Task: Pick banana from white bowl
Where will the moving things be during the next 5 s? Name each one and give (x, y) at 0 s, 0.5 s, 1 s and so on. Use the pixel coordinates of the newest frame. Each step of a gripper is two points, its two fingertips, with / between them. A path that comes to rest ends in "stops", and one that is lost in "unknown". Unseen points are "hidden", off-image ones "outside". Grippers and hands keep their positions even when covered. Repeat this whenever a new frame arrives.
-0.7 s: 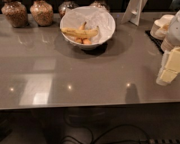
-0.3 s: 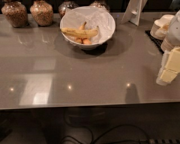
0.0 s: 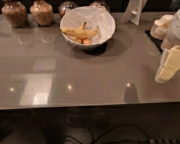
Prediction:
robot gripper: (156, 30)/(159, 81) (145, 15)/(142, 62) (135, 8)/(129, 50) (125, 4)/(120, 40) (116, 0)/(110, 31) (106, 0)/(102, 32) (97, 6)/(96, 31) (90, 14)/(91, 31) (86, 21)/(88, 35) (83, 26)/(85, 39) (80, 29)/(82, 40)

